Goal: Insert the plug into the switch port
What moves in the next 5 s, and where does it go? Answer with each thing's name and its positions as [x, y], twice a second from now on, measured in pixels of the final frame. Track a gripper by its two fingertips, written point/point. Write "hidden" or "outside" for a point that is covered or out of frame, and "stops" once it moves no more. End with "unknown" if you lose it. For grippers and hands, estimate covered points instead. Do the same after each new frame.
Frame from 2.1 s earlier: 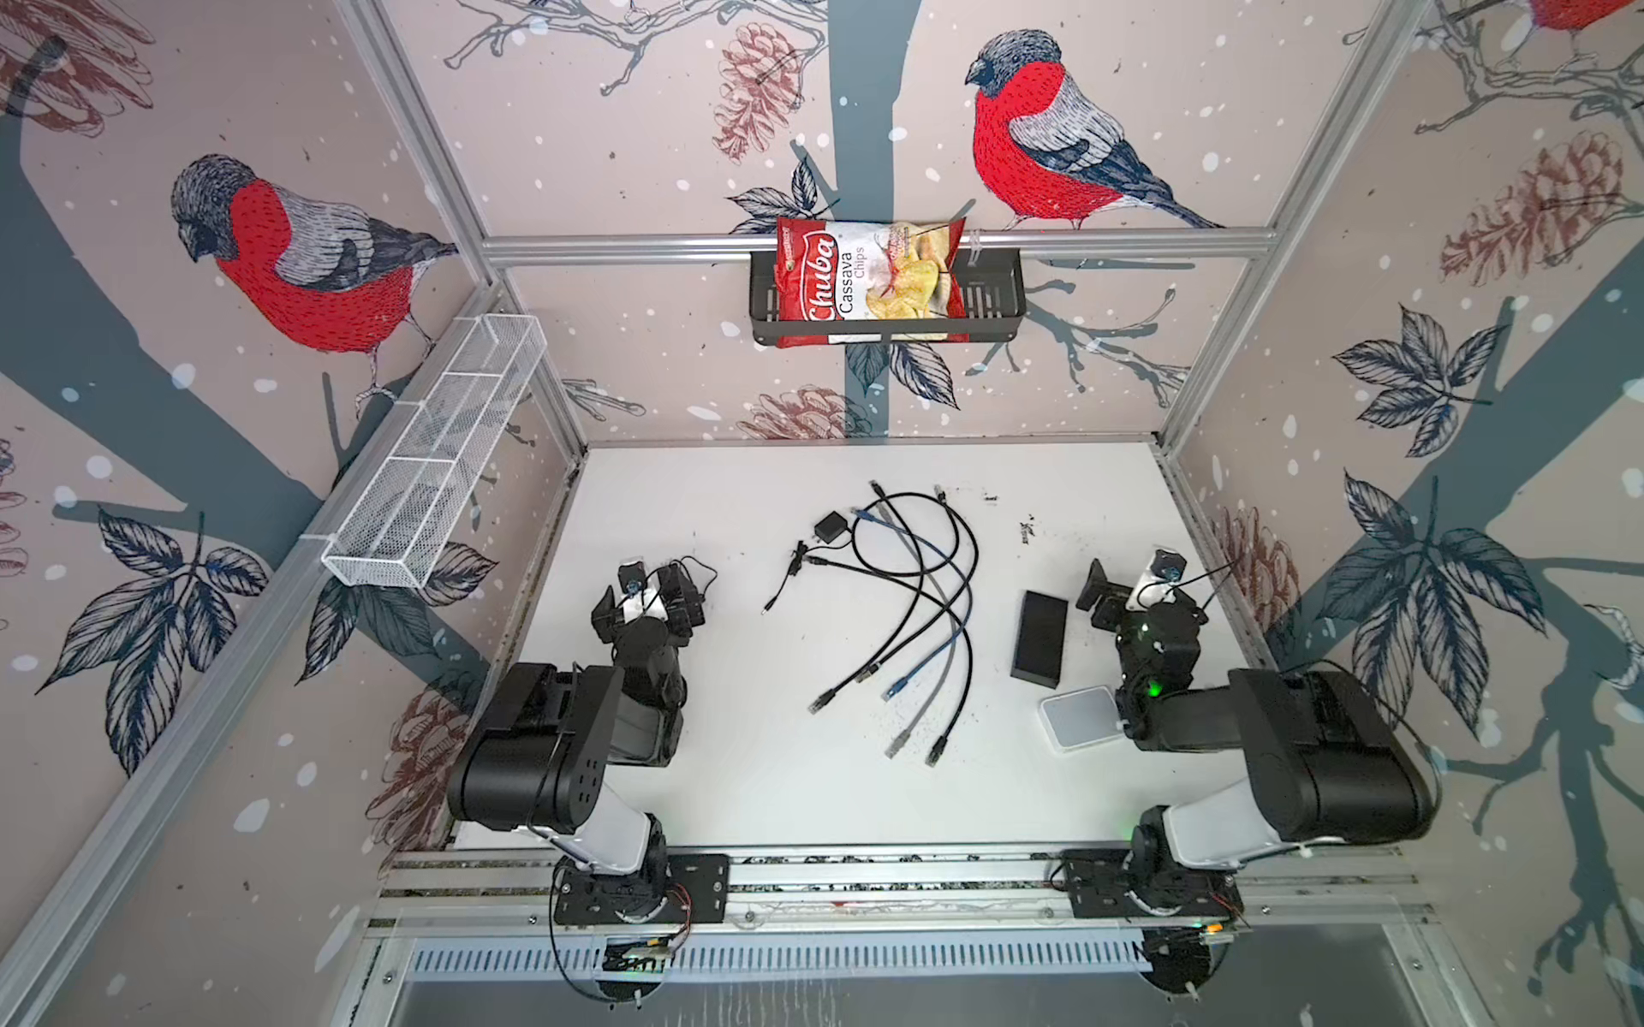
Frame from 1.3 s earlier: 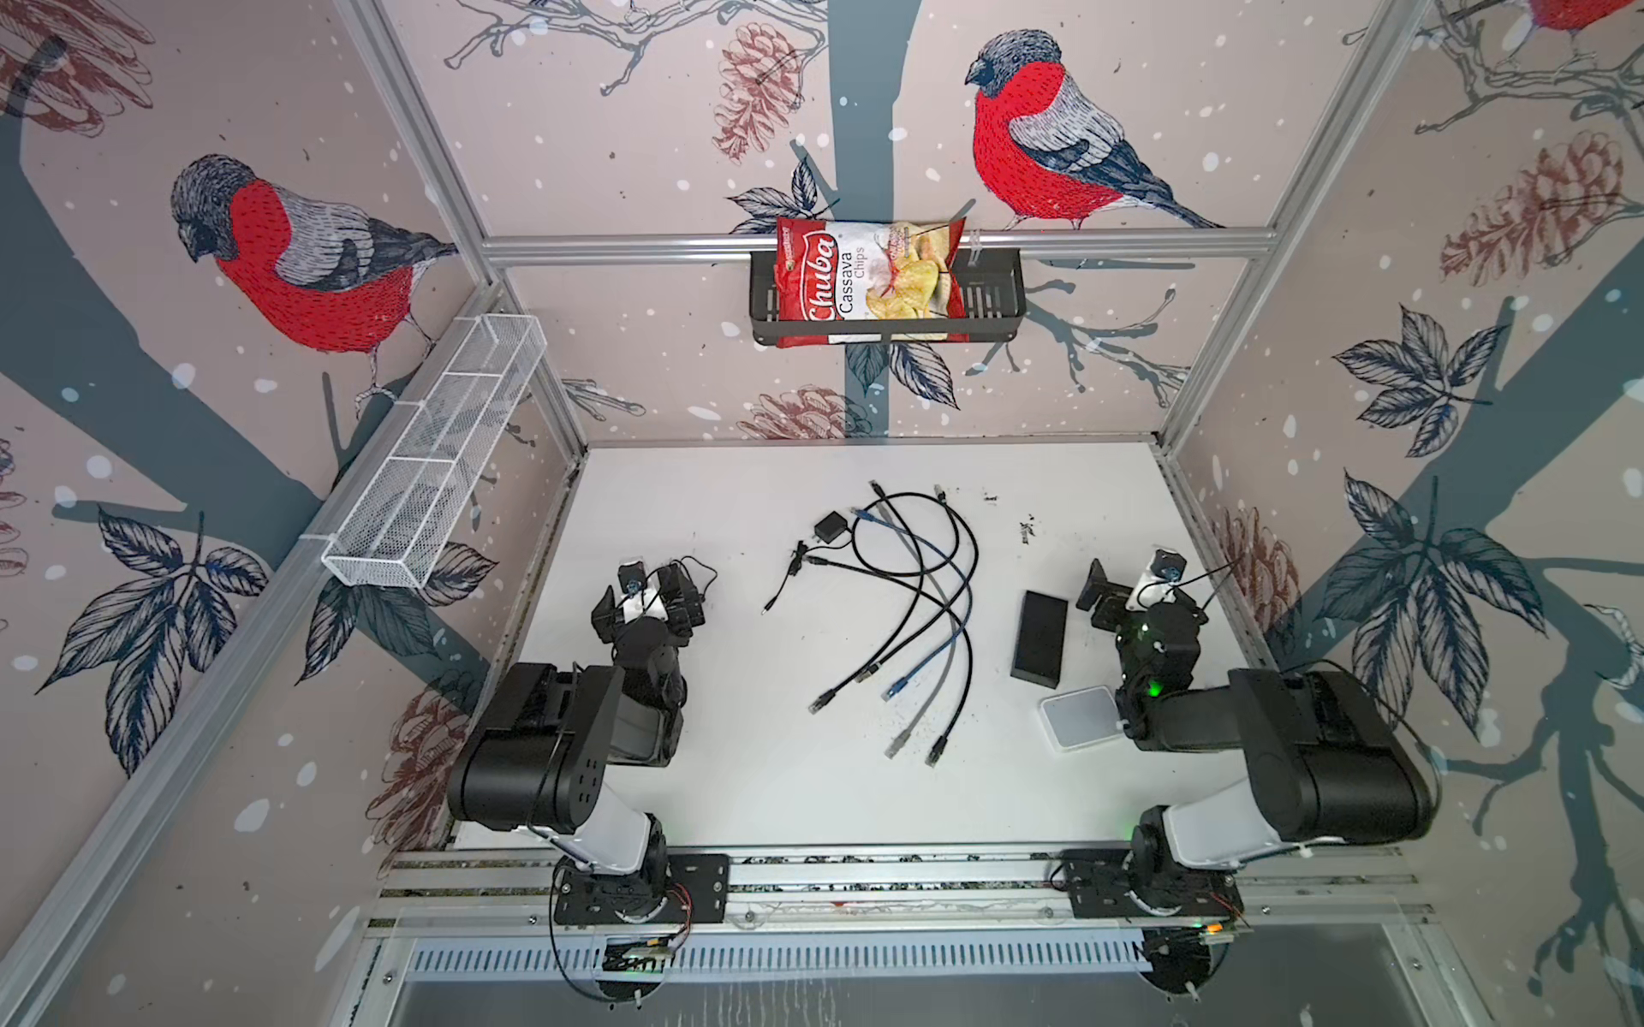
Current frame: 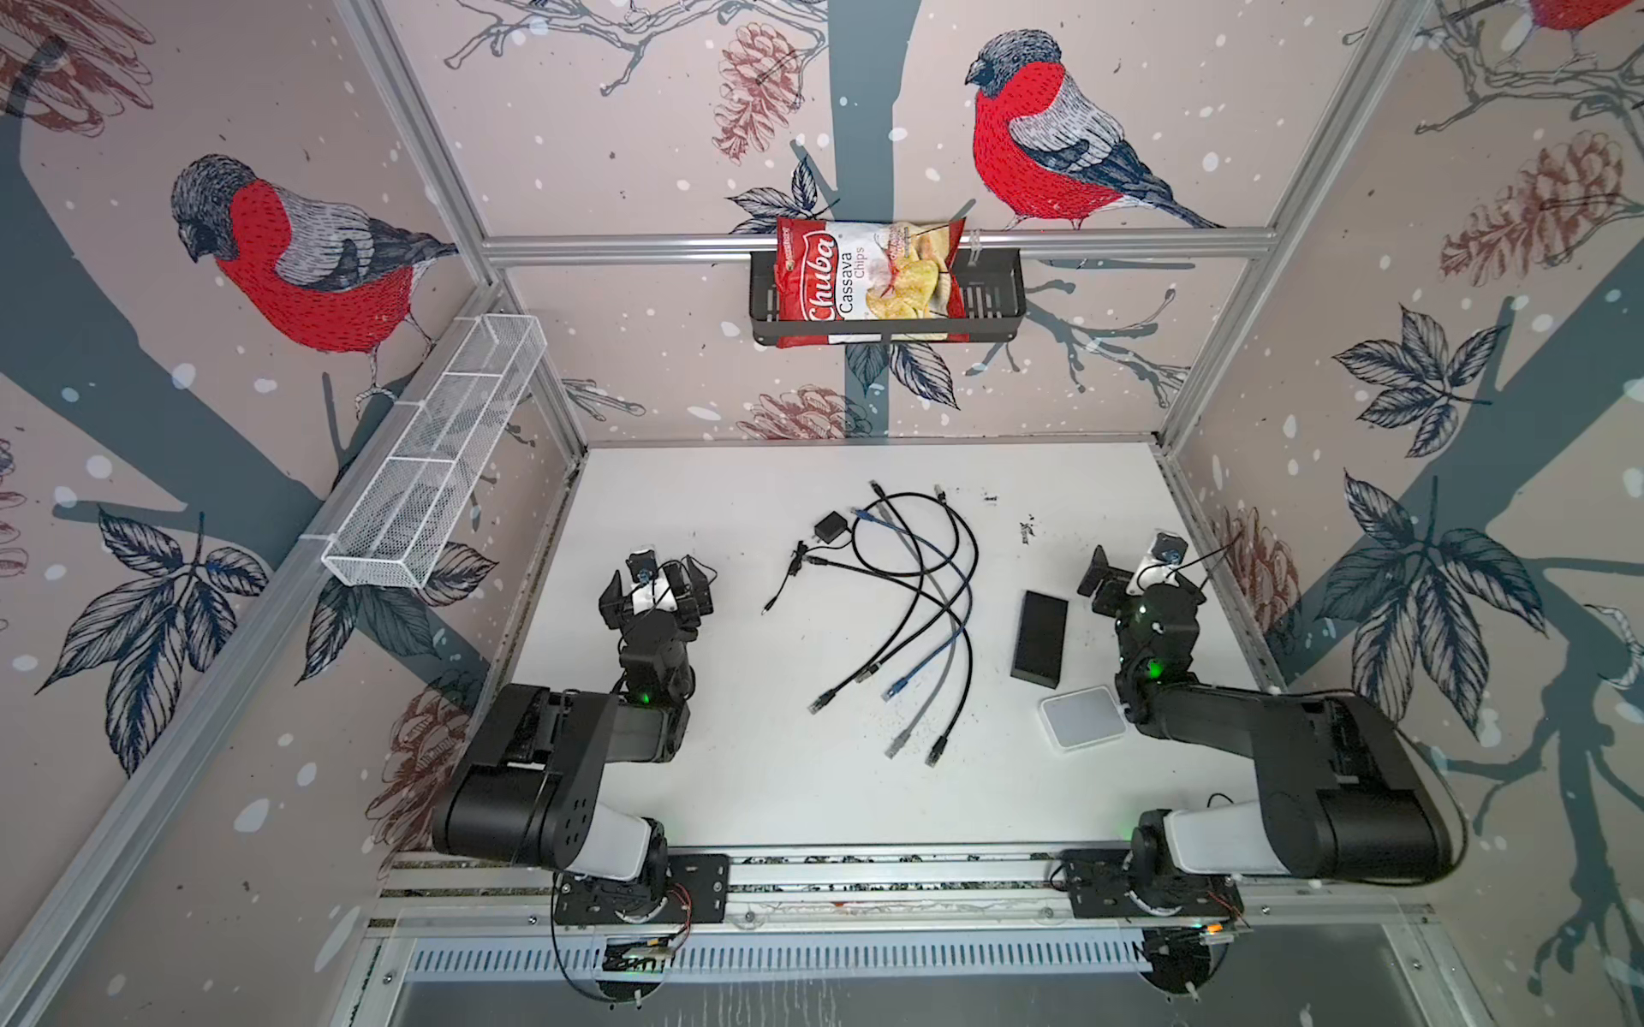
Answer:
black network switch: [1040, 637] [1040, 637] [1040, 637] [1040, 637] [1040, 637] [1039, 638] [1037, 637] [1034, 630] [1009, 615] [909, 605] [825, 619]
robot's left gripper: [619, 573]/[684, 559] [622, 549]/[688, 531] [642, 566]/[706, 546] [665, 590]/[727, 573] [696, 591]/[759, 579] [692, 587]/[755, 575] [686, 588]/[750, 577] [680, 589]/[744, 577] [675, 592]/[740, 580] [665, 595]/[731, 582] [657, 605]/[723, 591]
robot's right gripper: [1099, 550]/[1165, 567] [1097, 534]/[1160, 558] [1088, 532]/[1149, 562] [1036, 540]/[1099, 563] [1032, 597]/[1094, 619] [1019, 627]/[1080, 648] [1019, 640]/[1063, 655] [1015, 631]/[1057, 645] [995, 610]/[1037, 623] [884, 607]/[926, 609] [793, 630]/[833, 624]

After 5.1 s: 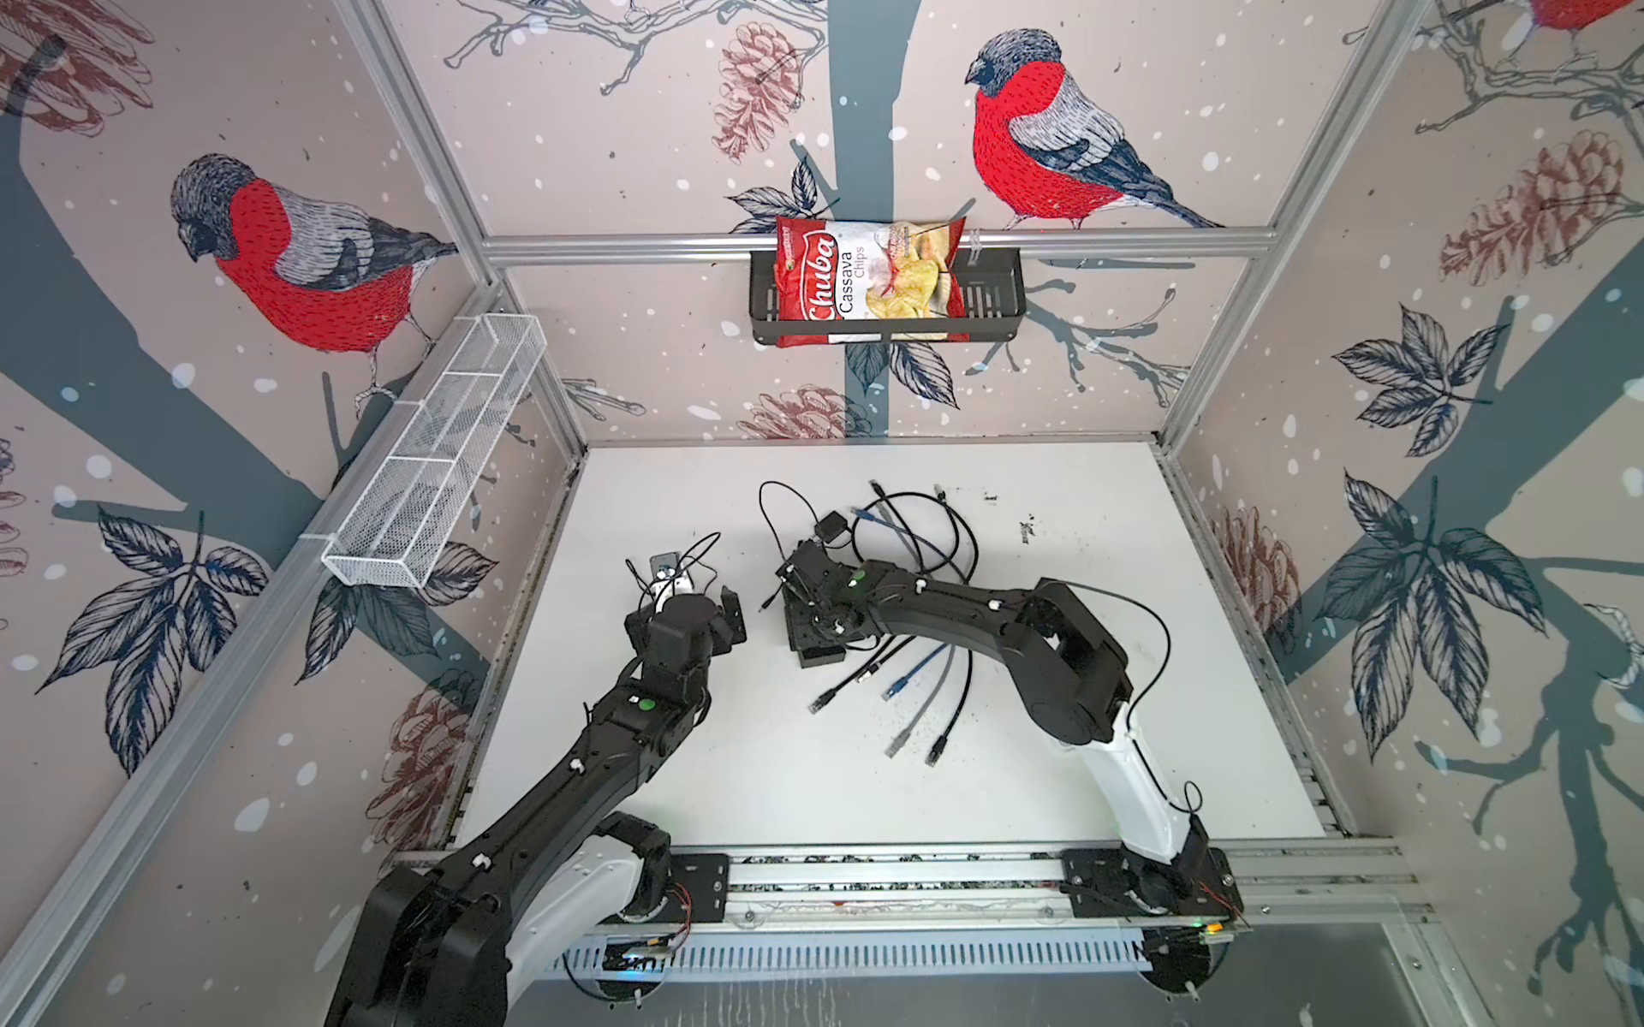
robot's left gripper: [656, 605]/[722, 590] [653, 608]/[719, 592] [618, 626]/[676, 596] [633, 633]/[681, 612] [655, 645]/[685, 635] [674, 641]/[675, 640] [703, 592]/[705, 591] [757, 558]/[759, 557] [777, 553]/[778, 552] stops
robot's right gripper: [792, 632]/[832, 626] [789, 634]/[829, 627] [790, 643]/[840, 631] [844, 573]/[895, 562] [862, 569]/[910, 556] [859, 576]/[905, 562] [851, 586]/[889, 575] [813, 602]/[837, 593] [786, 593]/[805, 587] [775, 590]/[789, 585] [778, 590]/[780, 589]

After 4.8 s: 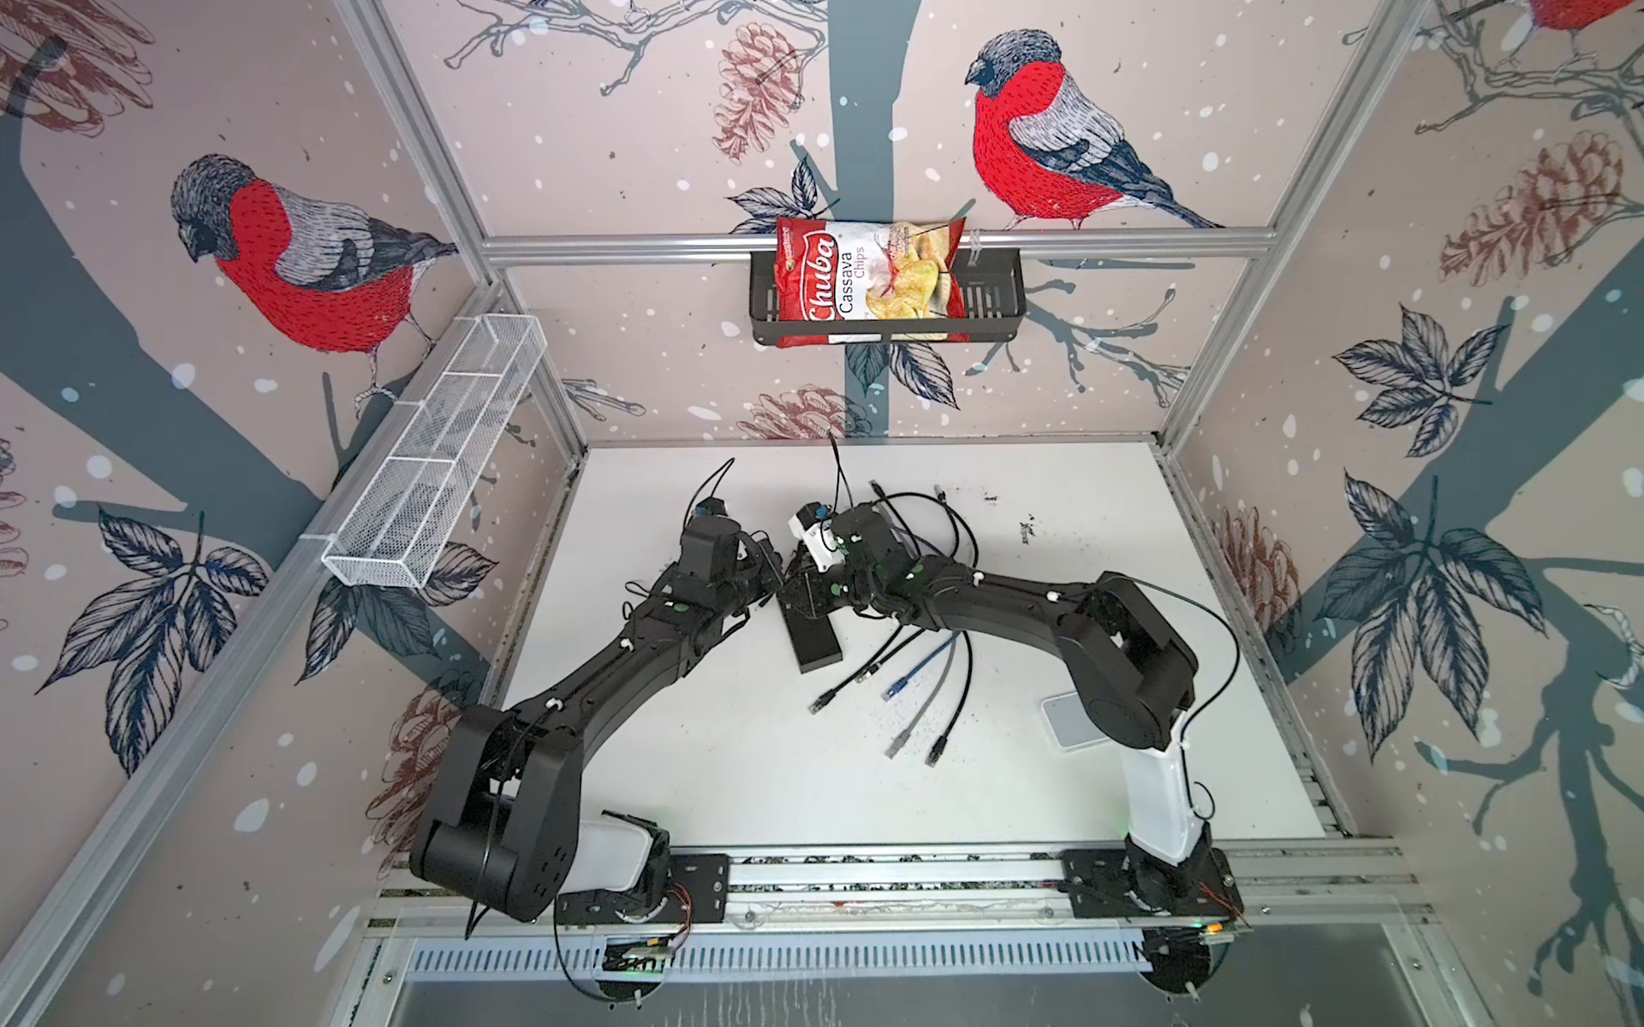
robot's left gripper: [778, 557]/[779, 557] [757, 566]/[787, 552] [715, 571]/[771, 554] [766, 601]/[826, 586] [778, 619]/[836, 605] [774, 619]/[825, 608] [781, 620]/[820, 611] [781, 607]/[823, 608] [794, 620]/[835, 633] stops
robot's right gripper: [777, 591]/[785, 588] [781, 584]/[784, 583] [810, 531]/[813, 531] [835, 514]/[838, 513] [865, 527]/[869, 526] [875, 534]/[879, 533] [876, 531]/[880, 531] [874, 531]/[877, 531] [854, 535]/[857, 535] [831, 546]/[834, 545] [815, 560]/[817, 558]

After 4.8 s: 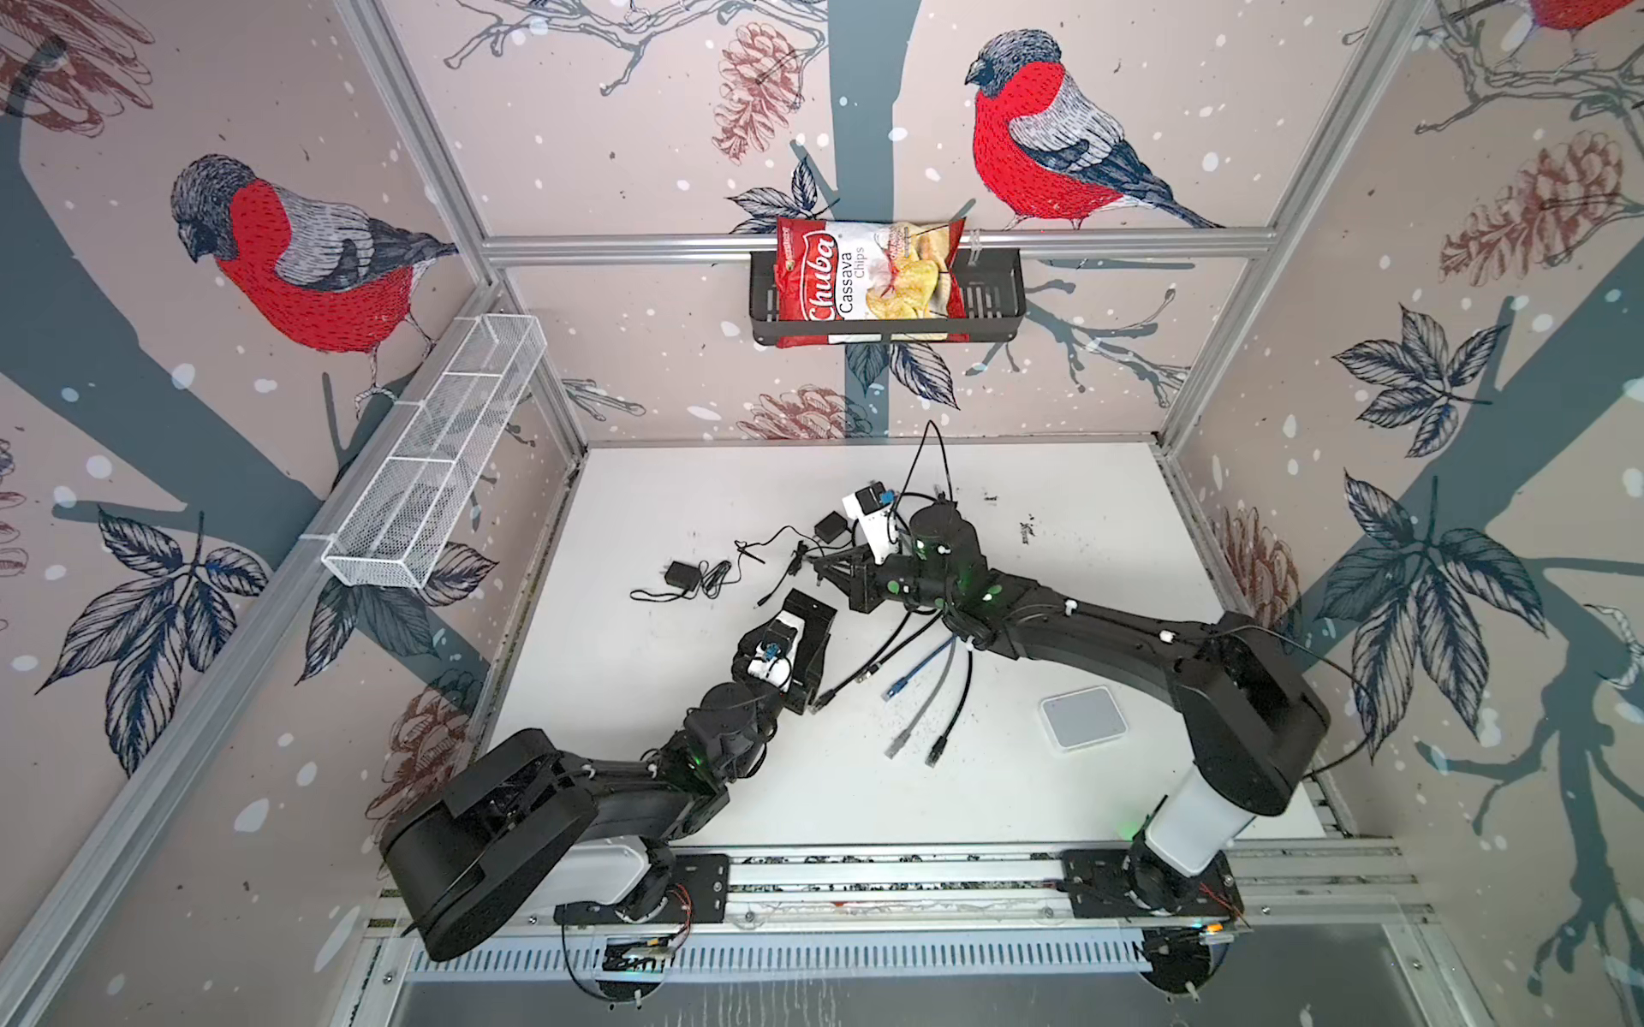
robot's left gripper: [784, 614]/[825, 635] [792, 610]/[833, 634] [789, 608]/[831, 630] [788, 606]/[830, 627] [785, 607]/[828, 628] [779, 602]/[823, 620] [773, 596]/[818, 613] [773, 582]/[818, 595] [762, 618]/[805, 622] [749, 627]/[792, 628] [760, 640]/[801, 644]
robot's right gripper: [816, 564]/[819, 562] [816, 567]/[818, 565] [823, 570]/[826, 568] [818, 578]/[821, 575] [811, 584]/[813, 581] [804, 583]/[807, 580] [797, 583]/[800, 580] [795, 561]/[798, 558] [808, 555]/[828, 544] [857, 516]/[902, 498] [888, 529]/[935, 511]

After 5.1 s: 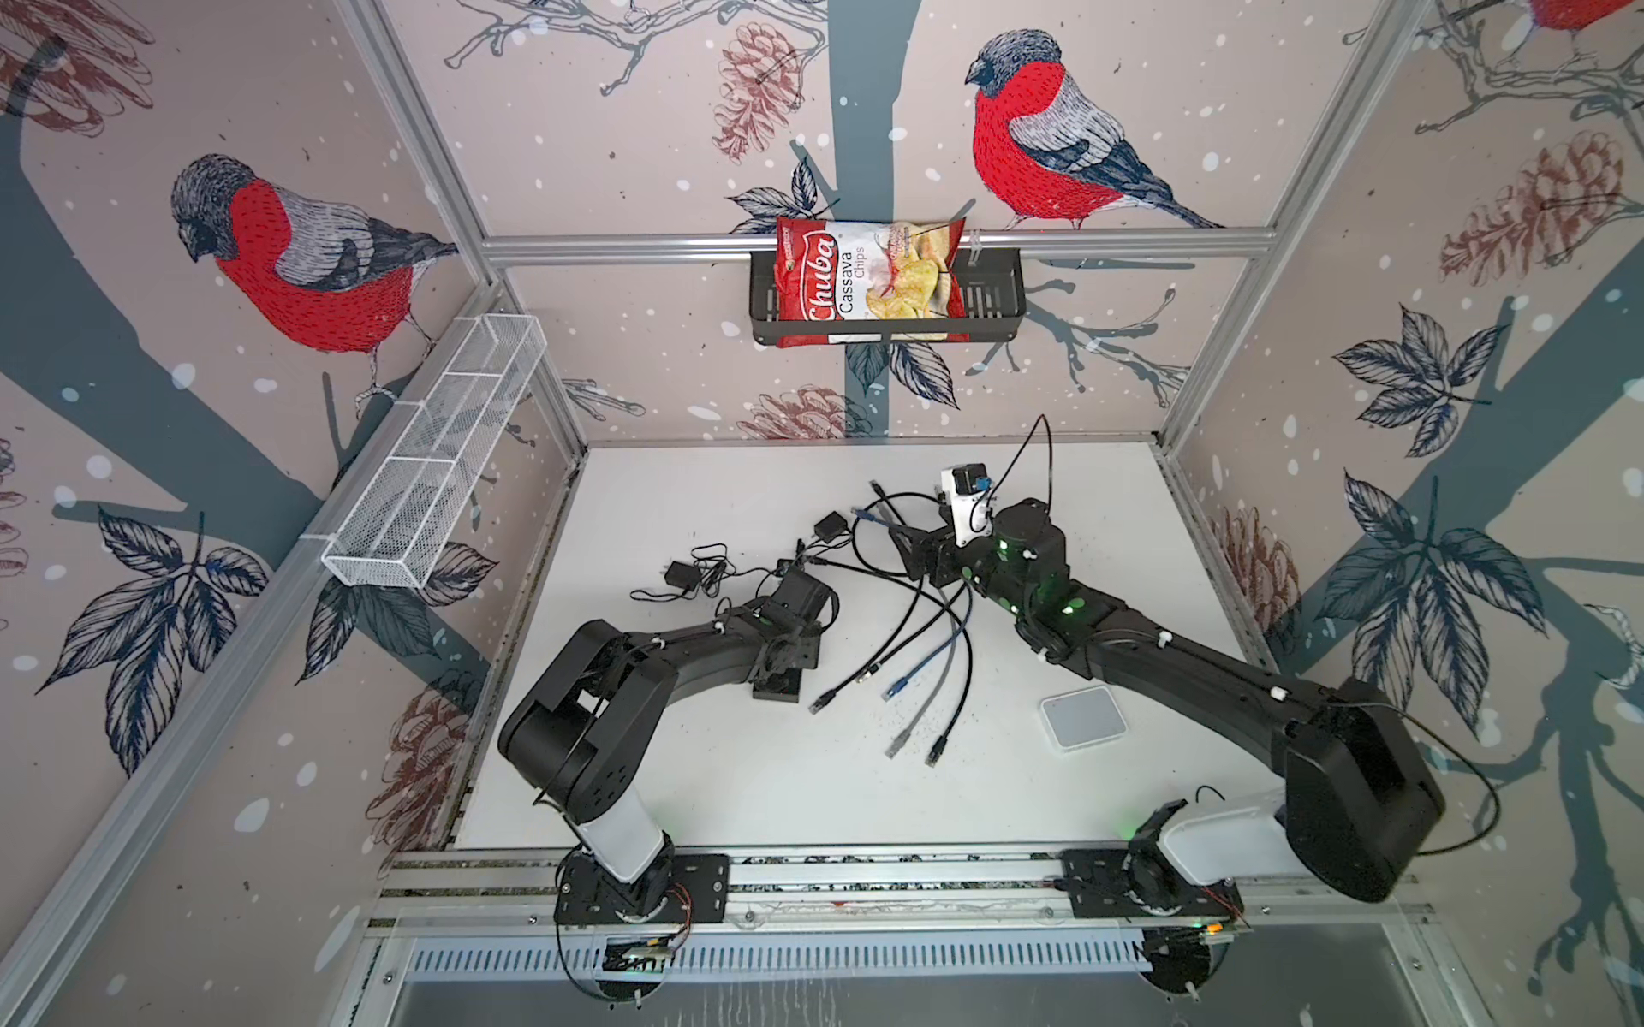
black ethernet cable: [894, 601] [894, 601] [894, 601] [894, 601] [894, 601] [894, 599] [902, 591] [956, 616] stops
robot's left gripper: [763, 638]/[803, 642] [765, 631]/[815, 634] [755, 631]/[813, 637] [750, 624]/[810, 634] [739, 623]/[800, 636] [738, 626]/[799, 638] [737, 623]/[799, 634] [740, 625]/[800, 637] [749, 617]/[807, 632] [736, 613]/[798, 620] [717, 627]/[779, 623]
robot's right gripper: [892, 528]/[940, 510] [911, 520]/[961, 507] [917, 523]/[963, 521] [906, 543]/[931, 543] [905, 550]/[921, 550] [913, 551]/[915, 551] [932, 539]/[936, 540] [1003, 578]/[1007, 580] [999, 591]/[1027, 603] [901, 596]/[934, 573] [873, 680]/[877, 637]

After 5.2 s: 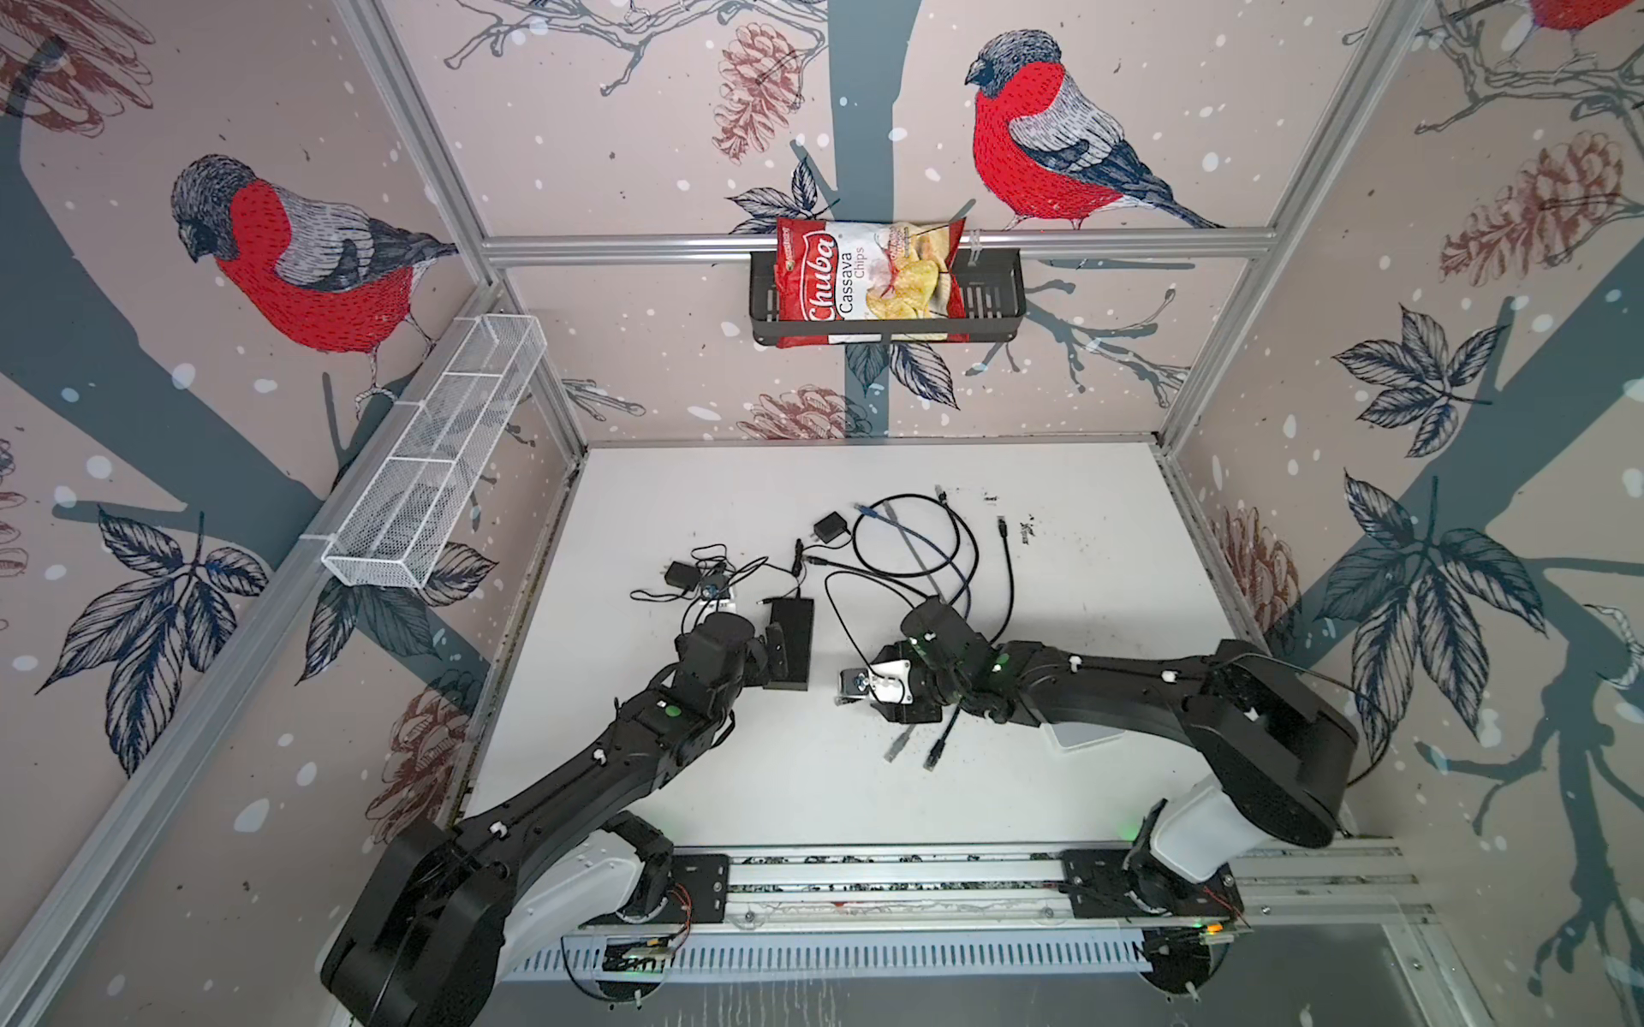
black ethernet cable: [958, 629] [958, 629] [958, 629] [959, 618] [961, 600] stops
robot's left gripper: [713, 632]/[775, 627] [701, 637]/[763, 630] [698, 639]/[760, 631] [697, 641]/[759, 633] [701, 627]/[763, 619] [720, 613]/[777, 606] [741, 605]/[792, 601] [759, 599]/[808, 595] [771, 602]/[817, 599] stops
robot's right gripper: [875, 704]/[874, 666] [869, 702]/[866, 679] [866, 707]/[864, 693] [860, 695]/[859, 690] [862, 629]/[863, 624] [858, 638]/[860, 635] [849, 628]/[851, 626] [841, 626]/[842, 623] stops

